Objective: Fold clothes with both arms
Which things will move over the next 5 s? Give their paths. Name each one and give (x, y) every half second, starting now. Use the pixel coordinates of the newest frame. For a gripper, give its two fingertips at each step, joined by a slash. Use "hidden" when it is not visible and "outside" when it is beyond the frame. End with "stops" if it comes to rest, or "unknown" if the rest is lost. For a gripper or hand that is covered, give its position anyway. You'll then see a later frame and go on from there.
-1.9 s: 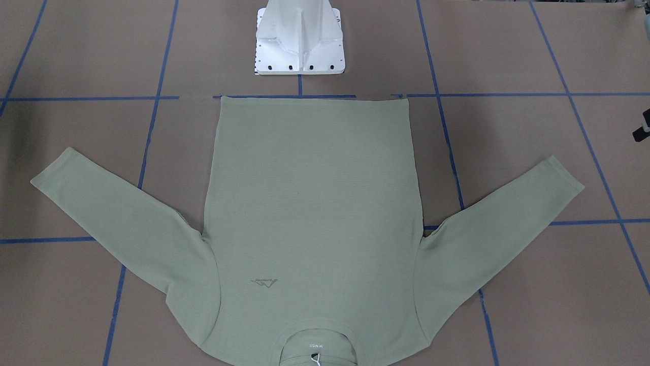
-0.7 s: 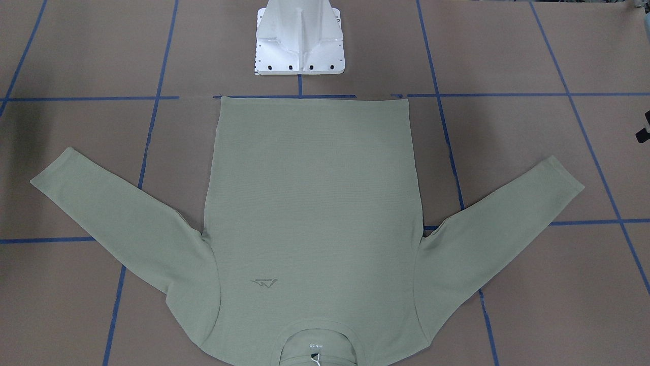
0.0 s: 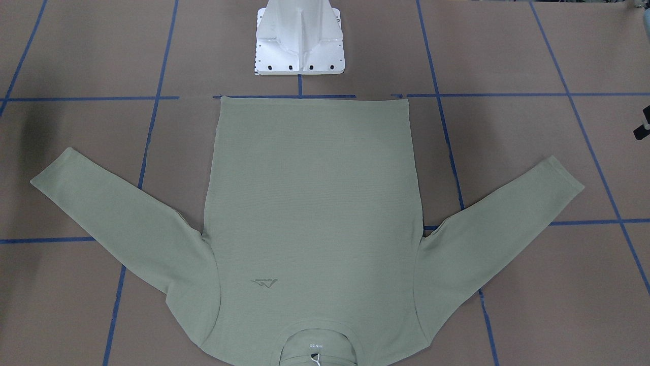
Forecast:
robot's right gripper: outside (28, 188)/outside (40, 190)/(8, 185) (37, 189)/(7, 184) (36, 188)/(6, 184) (41, 187)/(12, 183) (45, 187)/(17, 183) (46, 186)/(21, 183) (46, 186)/(24, 183) (44, 186)/(28, 184) (38, 185)/(37, 185)

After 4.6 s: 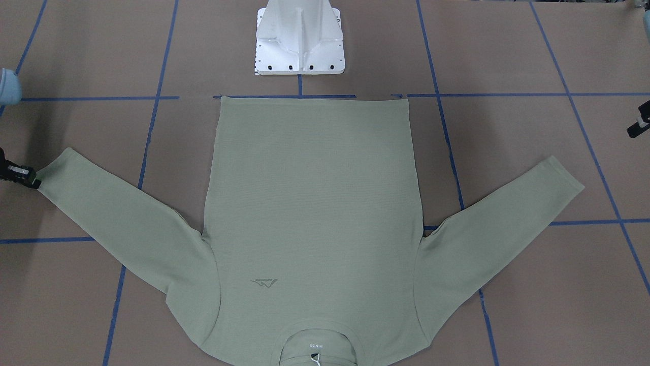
olive green long-sleeve shirt: (312, 238) (313, 238) (313, 238) (318, 239) (326, 240) (332, 239) (338, 239) stops
robot's left gripper: outside/(630, 136) outside/(630, 135) outside/(629, 133) outside/(628, 133) outside/(628, 130) outside/(628, 130) outside/(627, 130) outside/(627, 131) outside/(626, 131) outside/(625, 132) (641, 156)/(605, 143)
robot's right gripper: (42, 186)/(31, 184) (39, 185)/(38, 185) (53, 181)/(52, 181) (116, 186)/(115, 186) (228, 185)/(227, 185) (328, 176)/(327, 176) (384, 178)/(382, 177) (398, 181)/(397, 181) (408, 192)/(405, 191) (430, 194)/(399, 191) (398, 201)/(361, 195)

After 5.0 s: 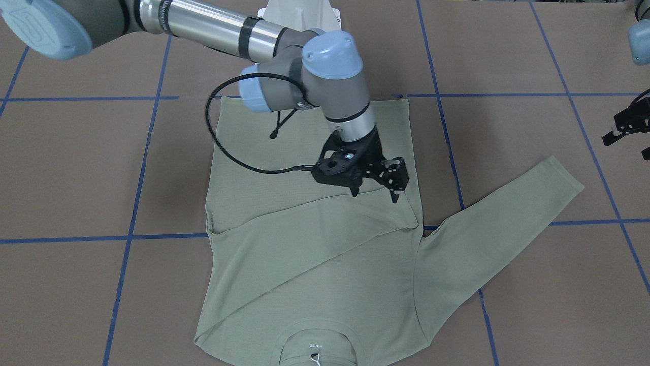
robot's left gripper: (641, 157)/(604, 143) (603, 181)/(573, 174) (592, 190)/(564, 186) (587, 189)/(565, 187) (591, 189)/(569, 187) (588, 189)/(570, 187) (588, 189)/(570, 187) (588, 188)/(570, 187) (586, 188)/(569, 187) (583, 188)/(570, 186) (575, 185)/(575, 185)
robot's right gripper: (397, 201)/(360, 195) (286, 212)/(252, 202) (189, 210)/(156, 203) (177, 209)/(144, 202) stops

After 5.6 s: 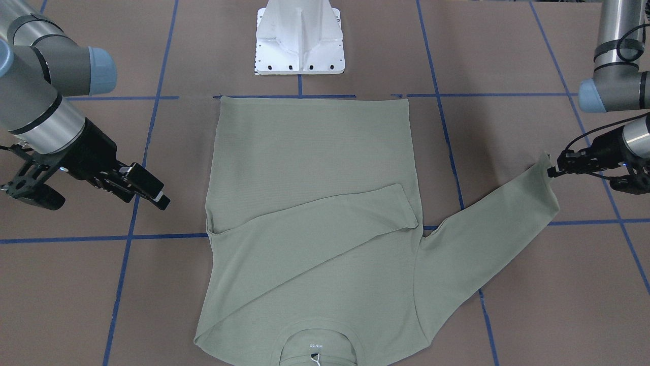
olive green long-sleeve shirt: (340, 239) (332, 240) (324, 239) (316, 237) stops
robot's left gripper: (547, 174)/(547, 174) (476, 178)/(476, 178) (350, 183)/(349, 183) (228, 182)/(227, 182) (205, 183)/(204, 183) (215, 179)/(186, 179) (273, 172)/(241, 167) (351, 173)/(321, 164) (362, 174)/(332, 164) stops
robot's right gripper: (165, 206)/(132, 200) (113, 209)/(81, 203) (77, 206)/(46, 201) (65, 203)/(36, 198) (63, 203)/(33, 198) (63, 202)/(34, 197) (113, 179)/(87, 172) (198, 139)/(173, 130) (230, 107)/(208, 97) (237, 103)/(217, 92) (240, 104)/(222, 95)

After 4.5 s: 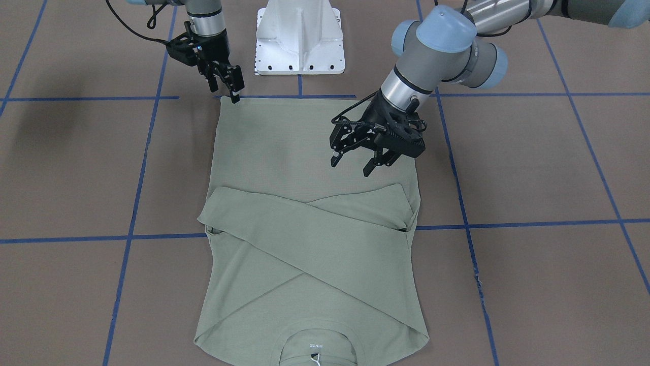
robot's left gripper: (363, 175)/(333, 165) (364, 175)/(334, 166) (366, 175)/(336, 166) (367, 176)/(337, 167) (367, 176)/(338, 167) (368, 176)/(338, 167) (367, 174)/(337, 166) (384, 151)/(357, 144) (393, 120)/(369, 119) (399, 110)/(376, 113) (405, 106)/(384, 111)
robot's right gripper: (236, 103)/(216, 93) (240, 104)/(222, 94) (235, 108)/(219, 98) (234, 108)/(219, 99) (235, 106)/(220, 98) (231, 105)/(224, 101) (226, 103)/(225, 103) (222, 101)/(222, 101) (215, 96)/(215, 96) stops

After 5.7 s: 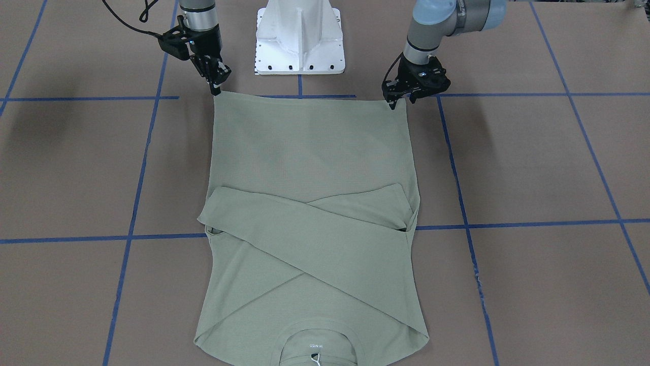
olive green long-sleeve shirt: (313, 236) (313, 236) (312, 235) (311, 232) (309, 226) (307, 220) (308, 228) (310, 241) (311, 254) (311, 263) (310, 267)
robot's left gripper: (410, 103)/(391, 108) (407, 101)/(392, 105) (398, 101)/(398, 101) (390, 80)/(390, 80) (381, 64)/(381, 64) (380, 62)/(380, 62) (394, 108)/(394, 108) (405, 155)/(405, 155) (418, 206)/(418, 207) (432, 249)/(432, 249) (446, 279)/(446, 279)
robot's right gripper: (217, 95)/(217, 95) (216, 96)/(216, 95) (216, 96)/(216, 96) (215, 92)/(215, 92) (202, 80)/(202, 80) (201, 82)/(201, 82) (210, 113)/(210, 113) (195, 168)/(195, 168) (191, 221)/(191, 221) (179, 269)/(179, 269) (175, 304)/(175, 304)

